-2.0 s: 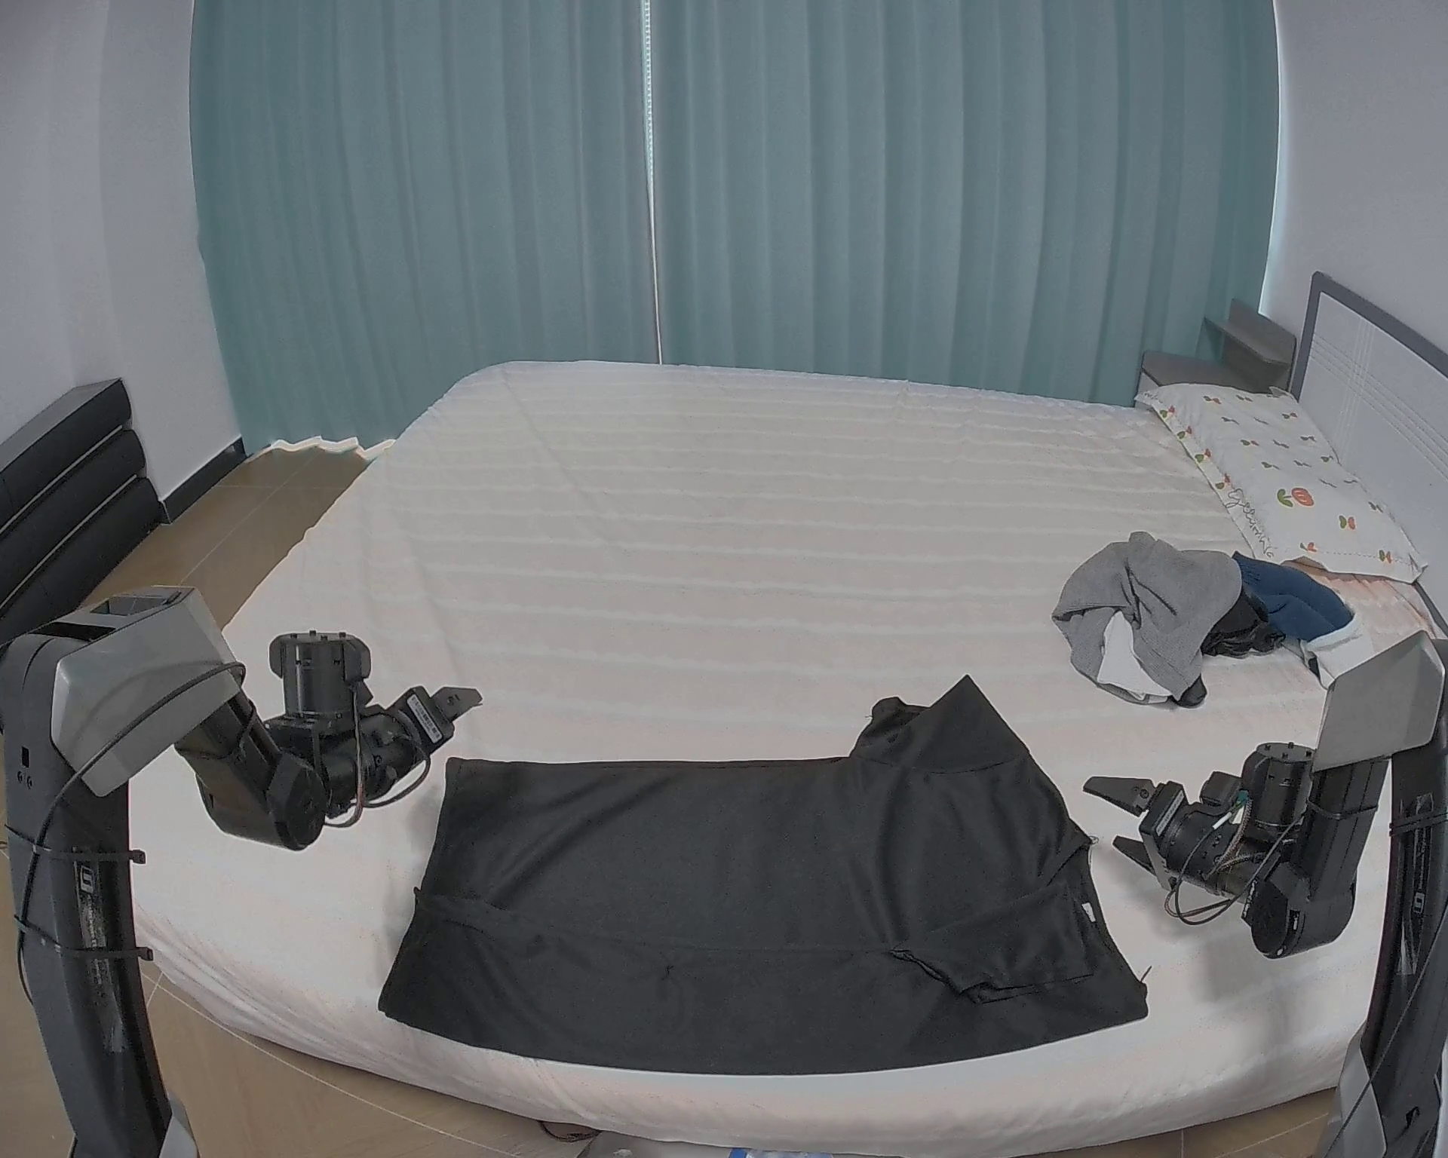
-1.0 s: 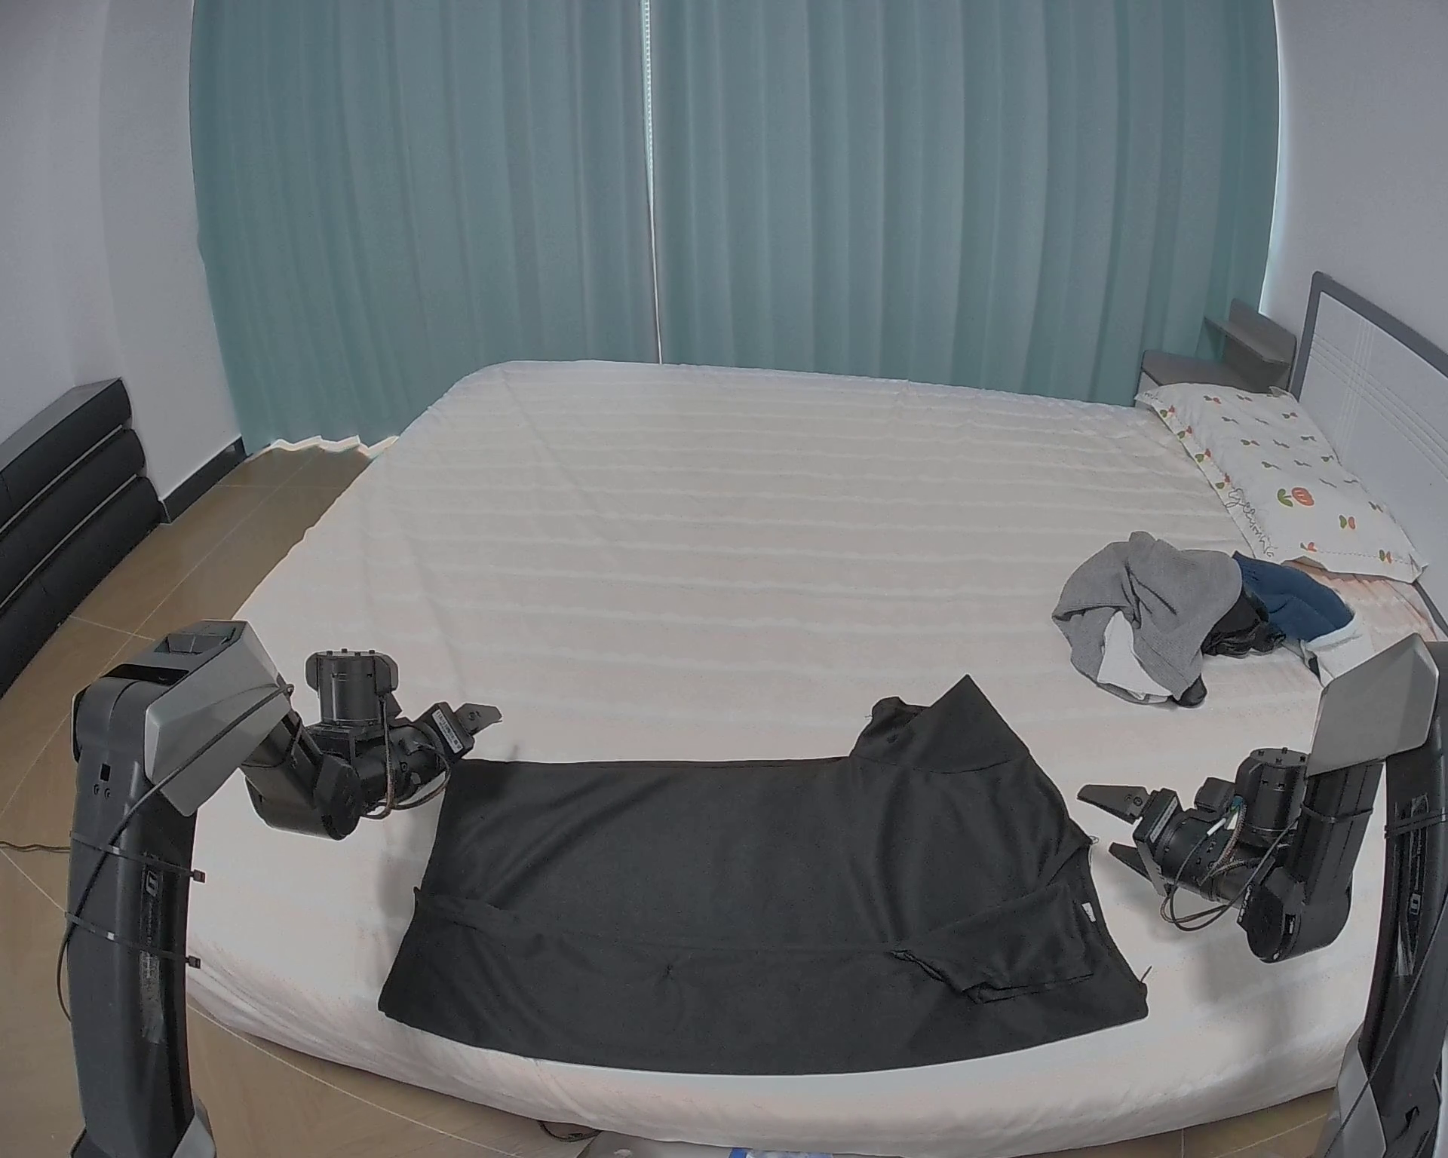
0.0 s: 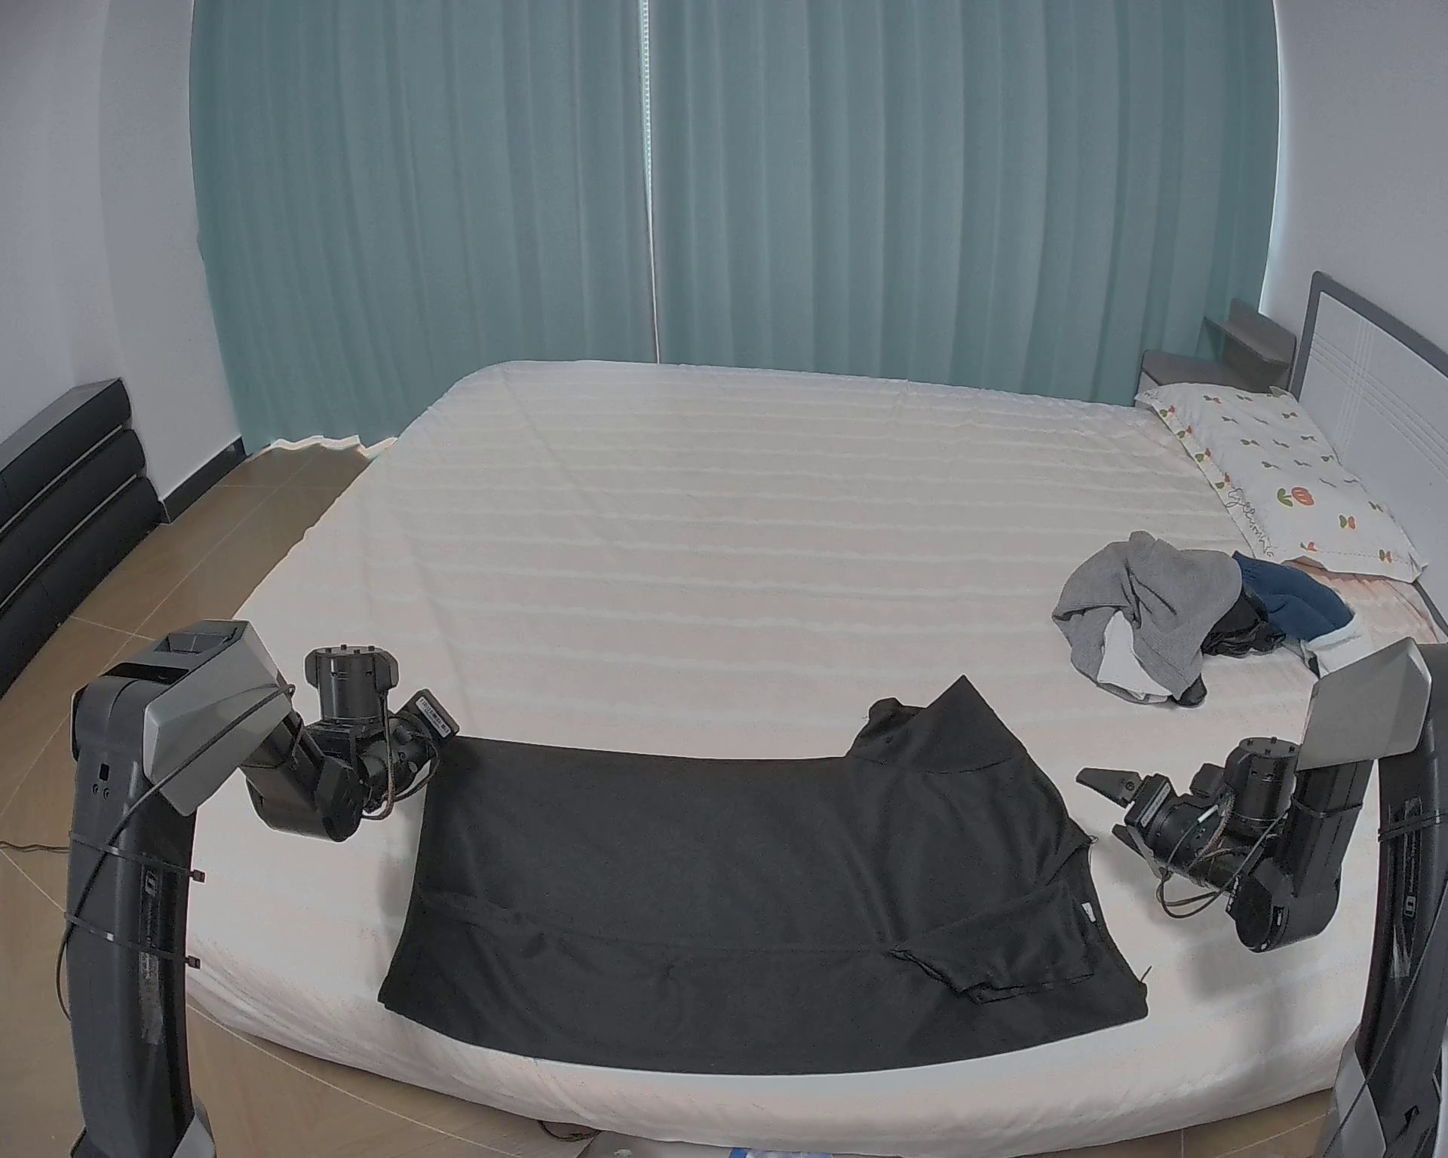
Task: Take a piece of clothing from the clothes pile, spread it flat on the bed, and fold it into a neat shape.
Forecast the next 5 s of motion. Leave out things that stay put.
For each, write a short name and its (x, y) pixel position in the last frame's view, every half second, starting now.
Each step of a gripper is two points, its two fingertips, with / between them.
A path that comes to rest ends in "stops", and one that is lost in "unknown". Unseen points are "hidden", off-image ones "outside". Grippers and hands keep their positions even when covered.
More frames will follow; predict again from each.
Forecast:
black shirt: (767, 891) (767, 891) (767, 891) (767, 891) (767, 891) (767, 887) (767, 879) (766, 881) (760, 907) (765, 939) (765, 943)
robot's left gripper: (435, 729)/(438, 726) (434, 734)/(437, 730) (435, 737)/(438, 734) (435, 737)/(438, 734) (435, 736)/(438, 733) (431, 731)/(435, 727) (414, 713)/(418, 710) (404, 719)/(407, 717) (392, 742)/(396, 740) (395, 813)/(400, 814) (398, 861)/(403, 863)
robot's right gripper: (1085, 767)/(1118, 820) (1019, 702)/(1070, 747) (955, 675)/(1019, 706) (954, 684)/(1015, 714) (1002, 705)/(1005, 707) (1024, 688)/(1027, 690) (1042, 655)/(1045, 657) (1055, 676)/(1058, 678) (1075, 747)/(1078, 748) (1099, 819)/(1102, 819) (1093, 874)/(1096, 874)

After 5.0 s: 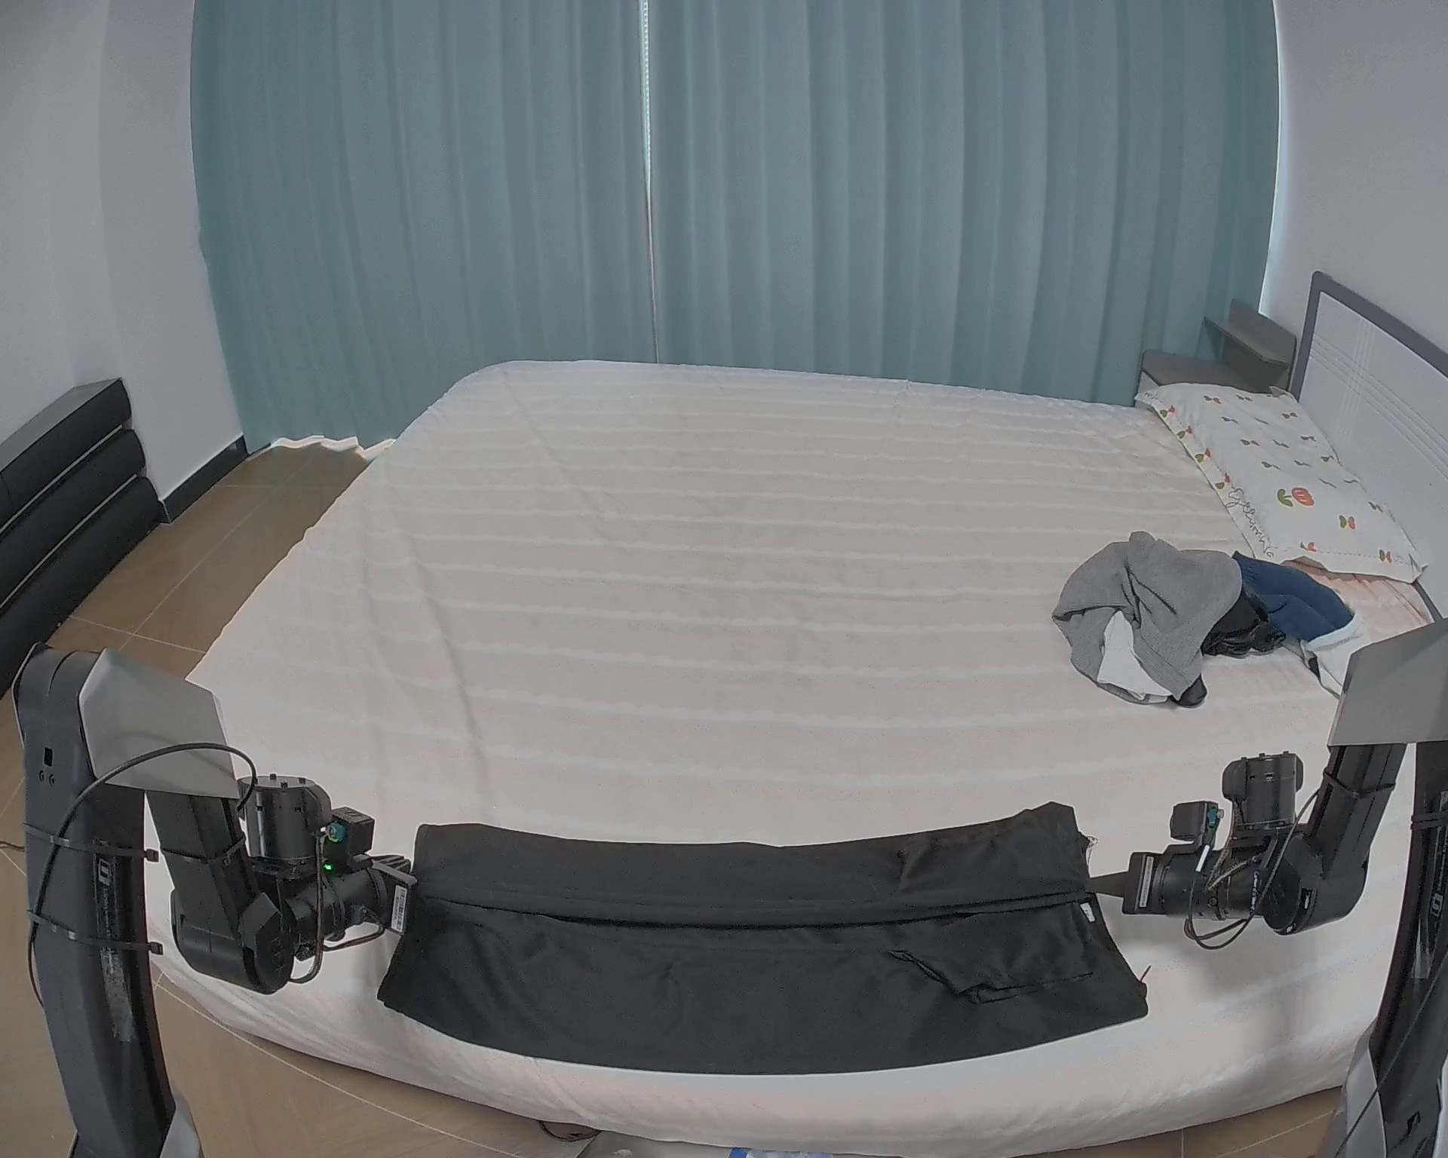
robot's left gripper: (398, 861)/(403, 863) (363, 851)/(449, 885) (376, 829)/(456, 833) (388, 806)/(459, 782) (421, 827)/(468, 812) (418, 814)/(422, 813) (408, 802)/(412, 801) (408, 803)/(412, 802) (408, 805)/(412, 803) (408, 806)/(413, 805) (384, 816)/(441, 800)
robot's right gripper: (1093, 874)/(1096, 874) (1064, 843)/(1117, 862) (1038, 802)/(1086, 837) (1034, 813)/(1082, 849) (1033, 821)/(1081, 857) (1038, 792)/(1082, 835) (1032, 773)/(1078, 817) (1040, 787)/(1087, 831) (1022, 797)/(1068, 837) (1051, 813)/(1054, 816) (1052, 801)/(1071, 817)

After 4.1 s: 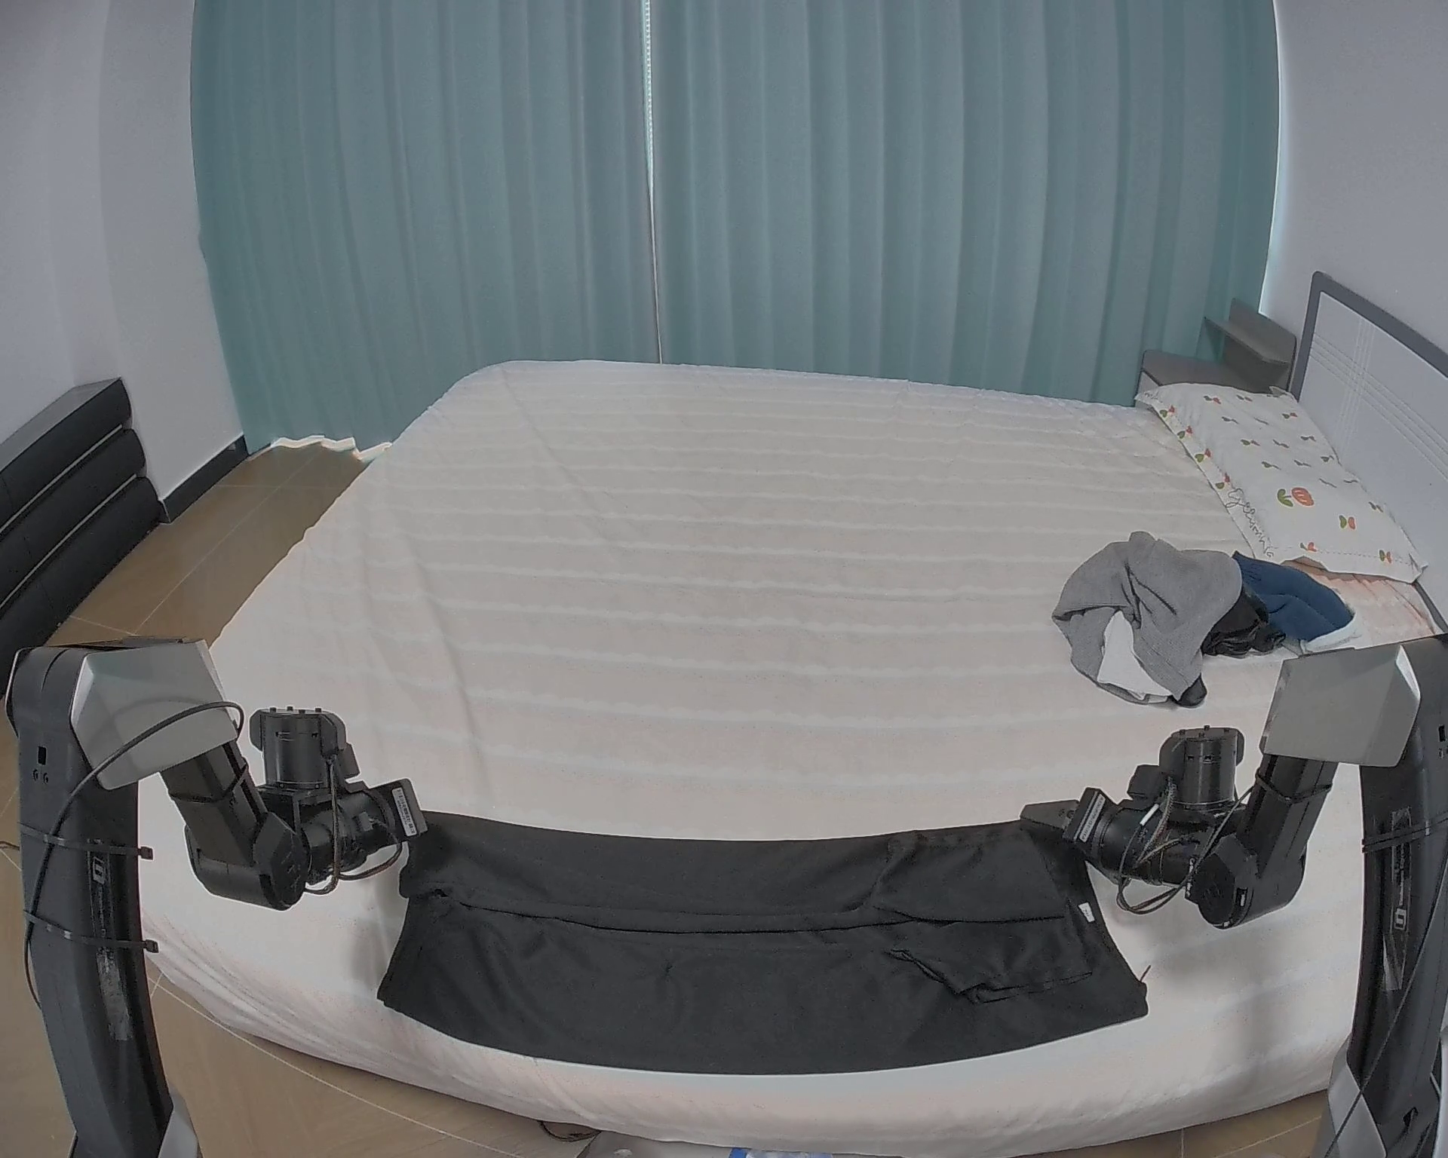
robot's left gripper: (408, 805)/(412, 804) (408, 807)/(413, 806) (377, 817)/(450, 797) (397, 808)/(459, 766) (404, 807)/(464, 763) (405, 809)/(465, 765) (405, 809)/(465, 765) (394, 772)/(455, 727) (396, 834)/(469, 788) (398, 887)/(472, 857) (408, 929)/(490, 912)
robot's right gripper: (1027, 801)/(1062, 830) (1055, 812)/(1057, 814) (1045, 780)/(1083, 813) (1017, 767)/(1068, 806) (998, 830)/(1056, 855) (1054, 871)/(1057, 872) (1038, 865)/(1085, 872) (1036, 816)/(1093, 843) (1030, 812)/(1084, 849) (1034, 835)/(1080, 880) (1040, 871)/(1087, 917)

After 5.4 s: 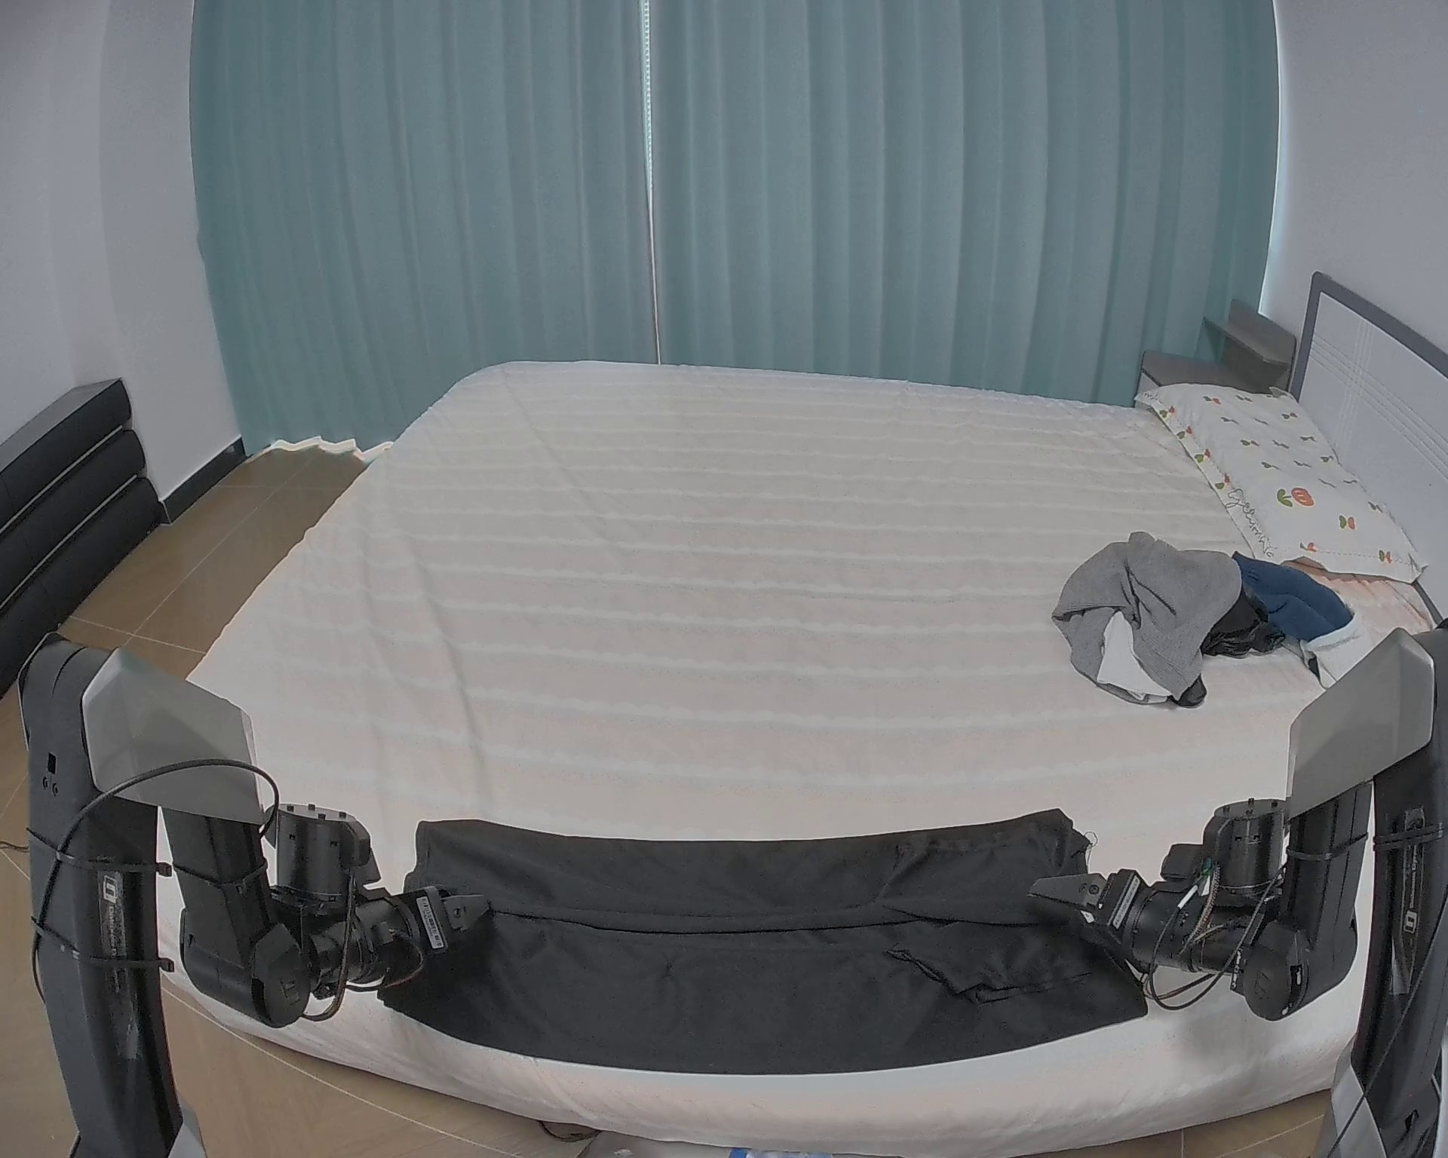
black shirt: (763, 945) (763, 945) (761, 945) (760, 945) (760, 945) (760, 945) (759, 933) (757, 910) (756, 893) stops
robot's left gripper: (403, 921)/(481, 903) (403, 911)/(408, 909) (387, 919)/(392, 918) (388, 926)/(396, 923) (347, 921)/(429, 896) (360, 960)/(427, 910) (369, 986)/(428, 928) stops
robot's right gripper: (1039, 878)/(1086, 922) (1039, 880)/(1086, 924) (1038, 881)/(1085, 925) (1038, 880)/(1085, 925) (1034, 852)/(1076, 905) (1007, 868)/(1058, 918) (1002, 922)/(1051, 975) (1004, 913)/(1051, 973) (991, 869)/(1038, 934) (968, 878)/(1021, 939) (977, 871)/(1031, 931)

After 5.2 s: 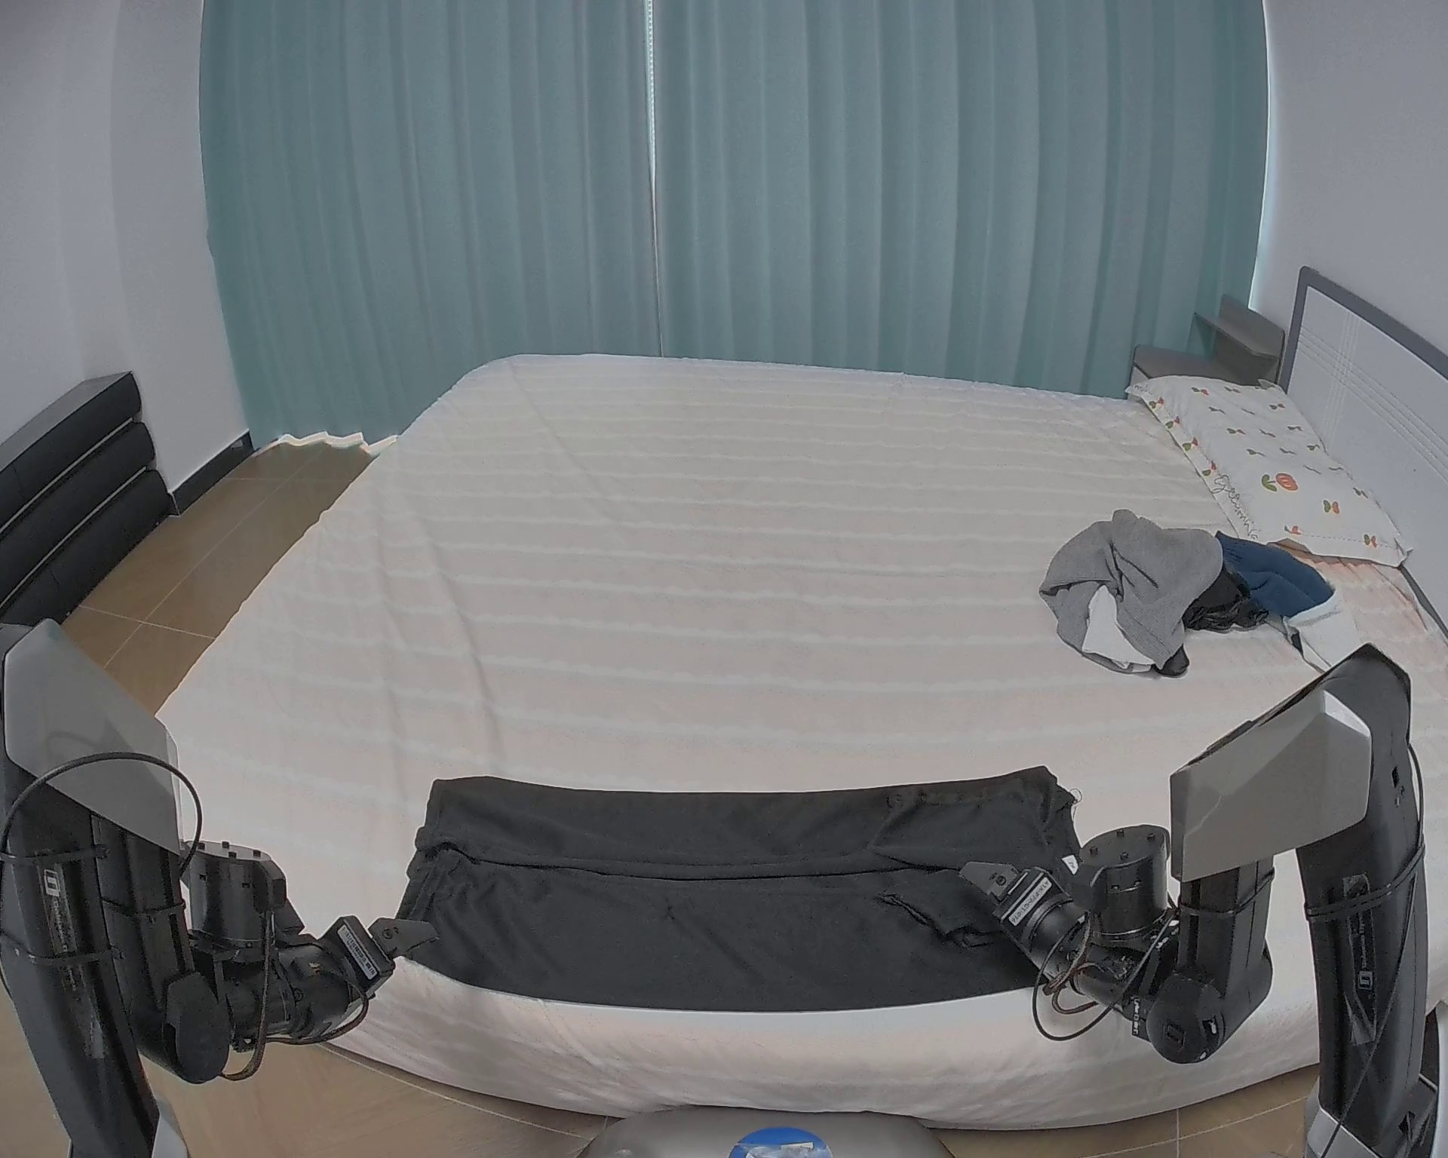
robot's right gripper: (972, 860)/(1025, 921) (984, 872)/(1023, 913) (1010, 903)/(1014, 906) (1014, 923)/(1017, 926) (984, 916)/(1047, 964) (1015, 867)/(1071, 920) (1018, 889)/(1074, 925) (1039, 907)/(1057, 919) (1060, 920)/(1063, 922) (1076, 928)/(1079, 930) (1059, 926)/(1093, 950)

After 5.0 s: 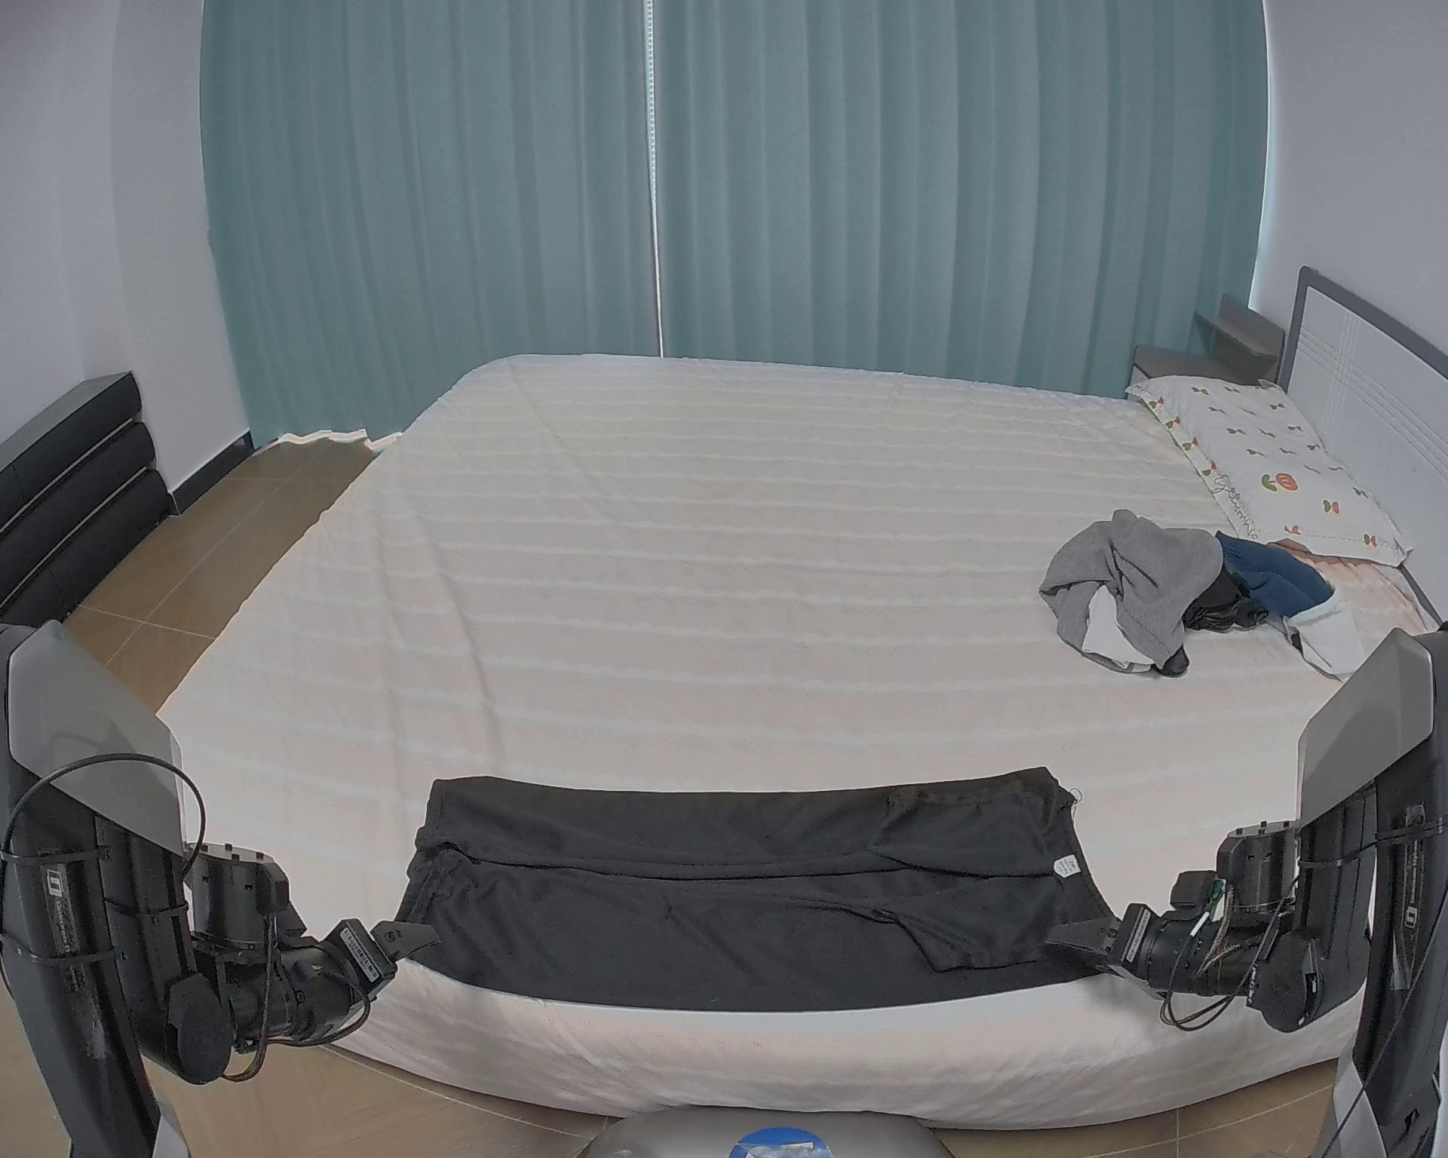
black shirt: (756, 893) (758, 903) (756, 921) (742, 928) (724, 933) stops
robot's left gripper: (372, 993)/(433, 937) (370, 985)/(428, 926) (370, 985)/(428, 926) (371, 985)/(429, 926) (336, 947)/(388, 884) (356, 932)/(416, 882) (361, 933)/(423, 884) (360, 920)/(364, 918) (350, 937)/(353, 934) (339, 946)/(342, 942) (311, 956)/(365, 895)
robot's right gripper: (1059, 926)/(1093, 950) (1072, 886)/(1109, 936) stops

